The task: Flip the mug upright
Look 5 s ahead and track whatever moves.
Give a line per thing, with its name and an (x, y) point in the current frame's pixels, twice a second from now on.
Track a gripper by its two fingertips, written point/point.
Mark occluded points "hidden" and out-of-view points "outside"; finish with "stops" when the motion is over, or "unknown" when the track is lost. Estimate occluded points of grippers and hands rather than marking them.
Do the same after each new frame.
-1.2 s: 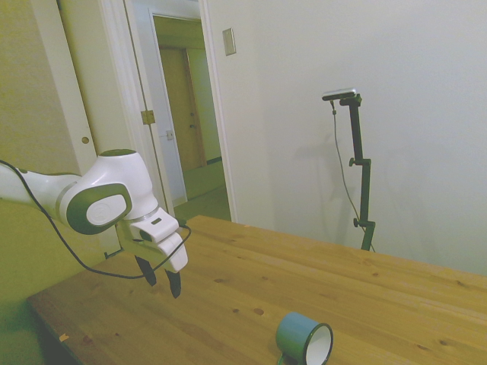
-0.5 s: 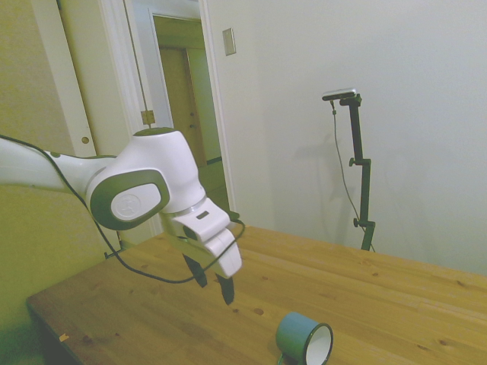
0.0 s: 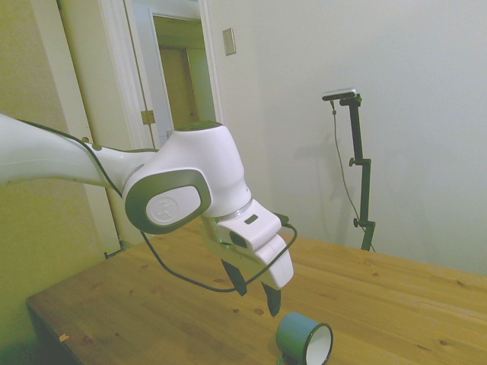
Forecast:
teal enamel mug: (304, 341) (304, 341) (304, 341) (304, 341) (304, 341) (302, 340) (301, 340) (300, 339) (297, 335) (295, 330) (293, 326)
gripper: (278, 310)/(249, 291) (352, 329)/(312, 303) (362, 340)/(321, 311) (342, 348)/(307, 315) (321, 342)/(291, 309) (301, 333)/(274, 300) (299, 333)/(273, 301) (293, 330)/(271, 299) (285, 328)/(264, 297) (279, 321)/(268, 304) (275, 308)/(272, 303)

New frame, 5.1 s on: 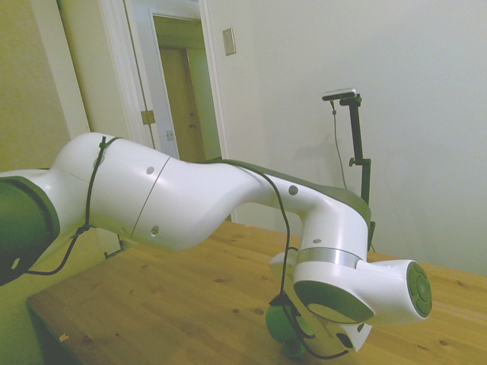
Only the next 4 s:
teal enamel mug: (293, 325) (308, 306) (308, 291) (305, 287) (305, 307) (306, 321) stops
gripper: (276, 308)/(272, 302) (291, 291)/(291, 291) (292, 286)/(292, 286) (287, 282)/(287, 282) (293, 310)/(293, 310) (288, 321)/(288, 321) (290, 322)/(290, 322) (295, 316)/(288, 314) (276, 283)/(254, 279)

